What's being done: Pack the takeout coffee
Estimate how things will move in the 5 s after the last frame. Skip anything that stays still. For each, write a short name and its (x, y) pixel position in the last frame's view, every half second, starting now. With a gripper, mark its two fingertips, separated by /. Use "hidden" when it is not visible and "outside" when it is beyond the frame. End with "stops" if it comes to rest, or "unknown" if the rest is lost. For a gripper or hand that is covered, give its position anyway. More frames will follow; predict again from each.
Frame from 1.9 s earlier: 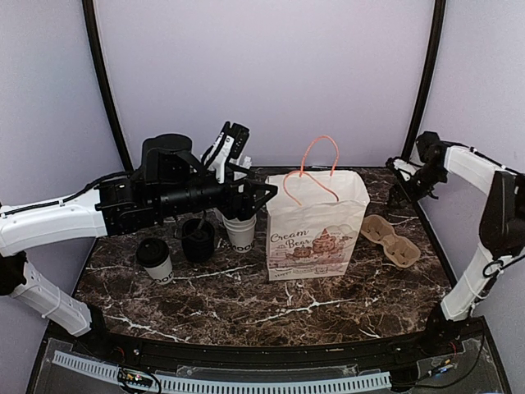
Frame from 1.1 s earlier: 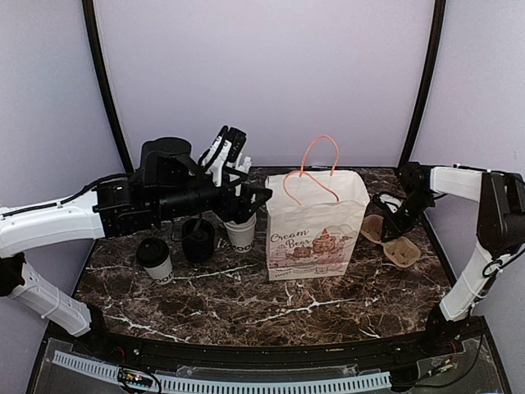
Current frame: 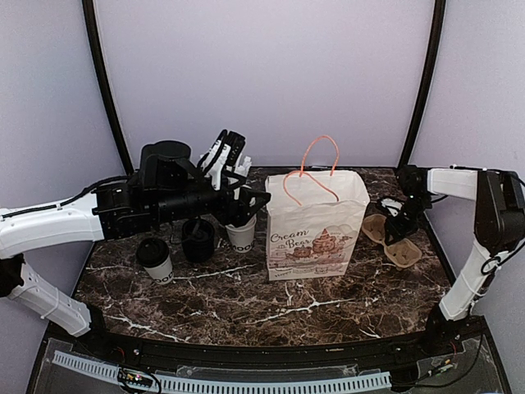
brown pulp cup carrier: (391, 241) (393, 229) (395, 242) (396, 248) (396, 248) (395, 215) (394, 163) (376, 128) (333, 139) (316, 152) (316, 165)
robot's left gripper: (245, 180)/(269, 197) (243, 180)/(268, 197) (241, 177)/(265, 194) (241, 180)/(265, 197) (242, 182)/(266, 198) (242, 182)/(266, 198) (240, 182)/(264, 196) (245, 179)/(268, 188) (252, 183)/(273, 190) (249, 187)/(270, 193) (257, 185)/(276, 189)
robot's right gripper: (387, 243)/(396, 239) (392, 233)/(396, 231) (399, 234)/(405, 230) (395, 243)/(404, 238) (393, 248)/(400, 243) (394, 246)/(398, 243) (400, 189)/(404, 186) (376, 107)/(378, 104) (326, 132)/(327, 128) (318, 152)/(319, 149) (318, 164)/(319, 162)

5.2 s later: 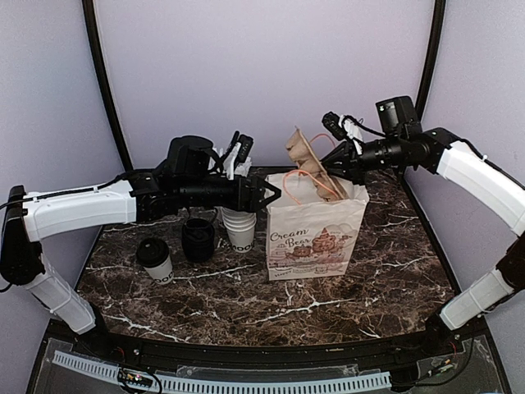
white paper bag with orange handles: (315, 223) (318, 224) (320, 225) (323, 225) (324, 224) (325, 223) (330, 222) (330, 219) (329, 215) (327, 219) (326, 222)
brown pulp cup carrier: (316, 168) (318, 183) (320, 198) (324, 207) (326, 201) (328, 197) (333, 210) (332, 210) hidden hidden hidden
robot's left gripper: (260, 191)/(280, 194) (265, 196)/(285, 198) (258, 186)/(276, 189) (237, 174)/(255, 177) (239, 178)/(258, 181) (242, 182)/(261, 185) (245, 184)/(264, 187) (247, 186)/(266, 188) (247, 186)/(266, 188) (259, 176)/(278, 180) (285, 158)/(305, 167)
robot's right gripper: (318, 169)/(319, 166) (320, 187)/(321, 184) (322, 201)/(323, 199) (323, 217)/(324, 214) (326, 202)/(328, 198) (329, 200)/(332, 194) (334, 215)/(336, 210) (332, 215)/(337, 205) (336, 204)/(342, 188) (348, 184)/(352, 168) (343, 195)/(345, 177)

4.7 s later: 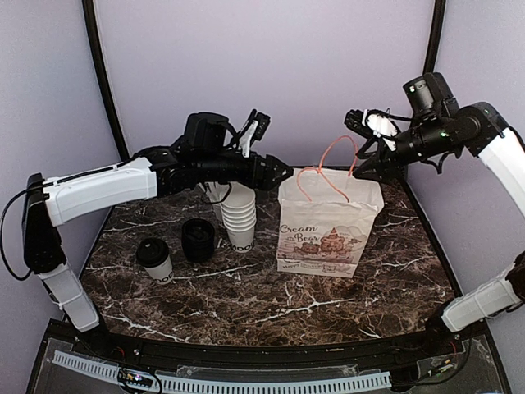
white paper bag with orange handles: (326, 222) (326, 222) (326, 226) (318, 248) (310, 269) (301, 288) (295, 289) (289, 248) (288, 245) (287, 242) (285, 239)
robot's left gripper: (271, 166)/(291, 172) (303, 157)/(319, 166) (329, 167)/(330, 168) (330, 177)/(331, 177) (301, 198)/(301, 199) (284, 250)/(284, 250) (289, 259)/(289, 259) (284, 207)/(284, 208) (268, 173)/(287, 181) (281, 170)/(288, 172) (288, 163)/(289, 163)
robot's right gripper: (354, 176)/(358, 157) (329, 188)/(331, 178) (329, 185)/(329, 184) (364, 196)/(362, 176) (393, 164)/(401, 153) (393, 186)/(405, 177) (389, 186)/(398, 177) (362, 191)/(360, 177) (320, 225)/(313, 203) (297, 202)/(296, 198) (300, 220)/(293, 194)

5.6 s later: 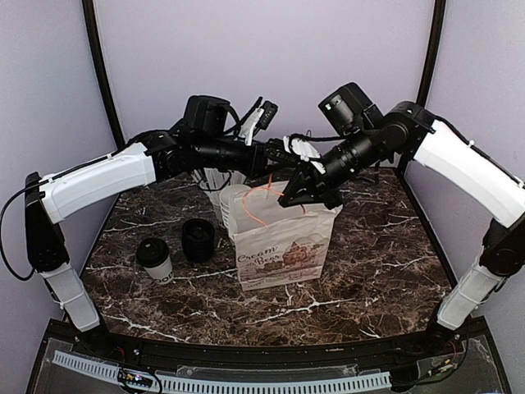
white paper bag with orange handles: (283, 236) (296, 225) (297, 215) (293, 215) (289, 216) (299, 236) (299, 237) (299, 237) (299, 222) (301, 205) (302, 207)
robot's left gripper: (287, 163)/(288, 163) (289, 128)/(289, 128) (287, 114)/(288, 114) (287, 114)/(287, 114) (286, 117)/(287, 117) (271, 119)/(291, 122) (262, 129)/(284, 135) (281, 160)/(289, 162) (291, 138)/(292, 138) (290, 108)/(290, 108) (290, 108)/(290, 108)
robot's right gripper: (282, 203)/(282, 203) (290, 134)/(290, 133) (290, 139)/(290, 138) (287, 143)/(287, 142) (286, 145)/(286, 144) (287, 169)/(282, 142) (303, 203)/(299, 178) (303, 213)/(301, 201) (301, 161)/(301, 160) (304, 143)/(304, 142) (303, 144)/(303, 143)

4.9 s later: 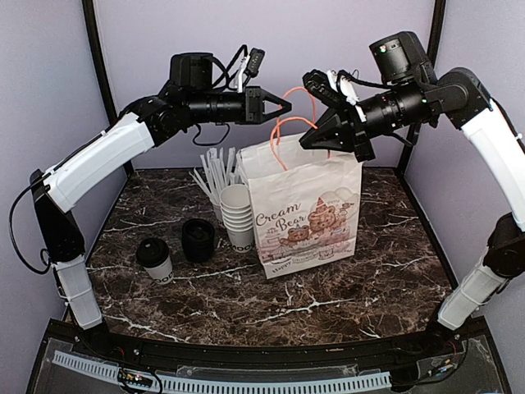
white paper bag with orange handles: (302, 205) (301, 222) (311, 226) (314, 225) (314, 223) (317, 220) (324, 237) (324, 260) (313, 232) (314, 232) (319, 243)
brown pulp cup carrier: hidden hidden hidden hidden hidden hidden (308, 246) (309, 272) (302, 244) (303, 237) (306, 239)
robot's left gripper: (290, 108)/(290, 108) (283, 110)/(294, 109) (271, 123)/(291, 125) (277, 163)/(290, 169) (287, 183)/(290, 185) (301, 186)/(301, 186) (299, 209)/(299, 209) (305, 232)/(305, 233) (296, 195)/(296, 196) (293, 192)/(293, 193) (299, 220)/(299, 221)
robot's right gripper: (303, 144)/(303, 143) (303, 164)/(301, 146) (345, 139)/(347, 116) (374, 168)/(384, 159) (374, 162)/(385, 153) (377, 166)/(389, 158) (382, 169)/(397, 161) (382, 171)/(397, 163) (381, 172)/(396, 164) (378, 177)/(392, 170) (373, 182)/(387, 176)

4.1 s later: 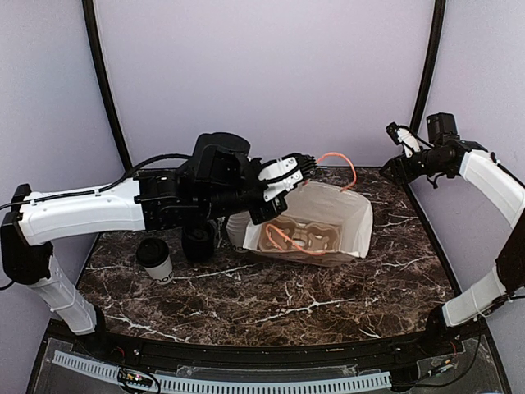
white paper bag with orange handles: (310, 224) (315, 234) (320, 245) (329, 246) (326, 237) (321, 228) (317, 219) stops
brown pulp cup carrier: (300, 236) (303, 237) (307, 239) (317, 256) hidden hidden hidden hidden hidden hidden hidden
robot's left gripper: (293, 185)/(293, 185) (294, 198)/(294, 199) (299, 226)/(299, 227) (305, 209)/(305, 209) (299, 197)/(300, 198) (292, 182)/(293, 183) (260, 157)/(283, 176) (154, 195)/(187, 196) (138, 238)/(171, 237) (141, 247)/(169, 246) (143, 250)/(168, 249)
robot's right gripper: (381, 172)/(395, 164) (377, 179)/(391, 172) (373, 183)/(386, 176) (372, 182)/(385, 175) (371, 183)/(384, 176) (371, 183)/(384, 176) (371, 181)/(384, 175) (374, 174)/(387, 167) stops

